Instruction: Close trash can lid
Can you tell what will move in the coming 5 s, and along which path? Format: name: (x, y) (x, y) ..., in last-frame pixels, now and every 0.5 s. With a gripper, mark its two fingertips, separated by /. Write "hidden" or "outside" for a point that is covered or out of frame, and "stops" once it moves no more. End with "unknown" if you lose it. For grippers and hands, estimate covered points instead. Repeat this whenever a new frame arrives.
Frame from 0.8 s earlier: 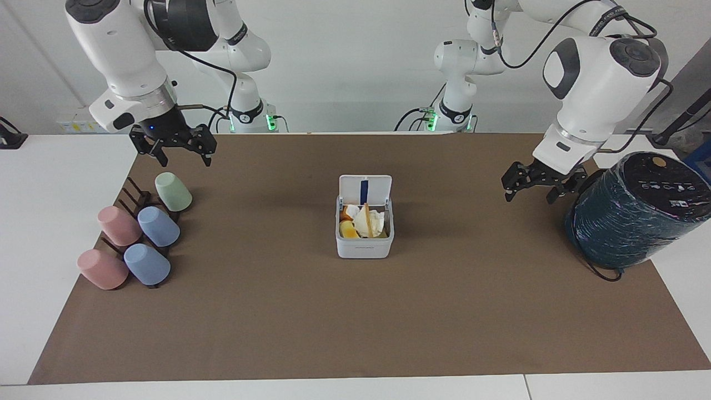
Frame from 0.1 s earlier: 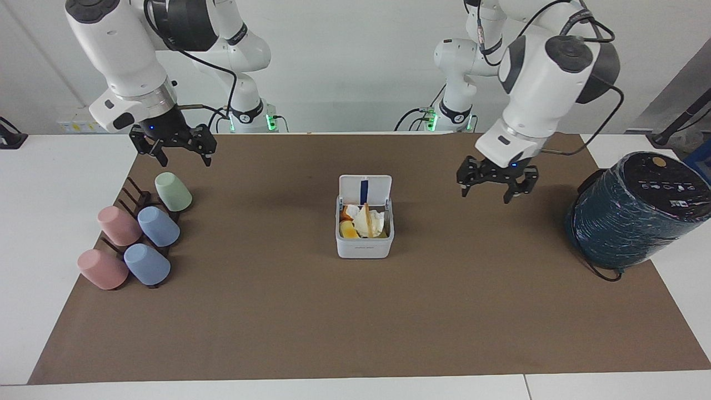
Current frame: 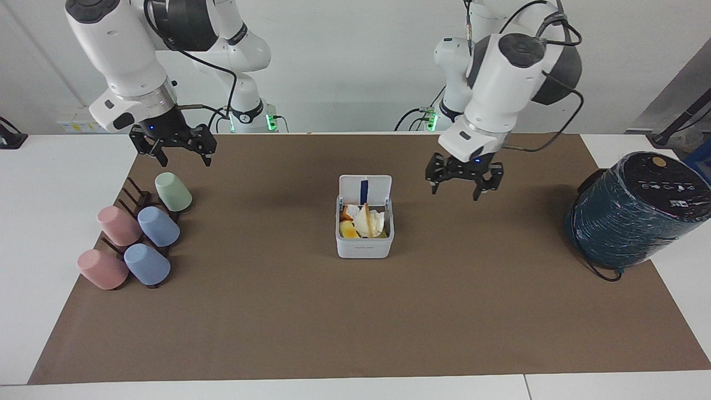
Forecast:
white trash can lid: (364, 189) (364, 189) (364, 189) (364, 196) (364, 205) (364, 216) stops
right gripper: (433, 193)/(475, 200) (380, 173)/(415, 179) (367, 162)/(384, 165) (361, 184)/(377, 188) (357, 206)/(372, 209) (357, 224)/(372, 226) (358, 226)/(370, 227) (363, 228)/(373, 228) (402, 223)/(413, 224) (486, 209)/(500, 210) (525, 189)/(549, 191)

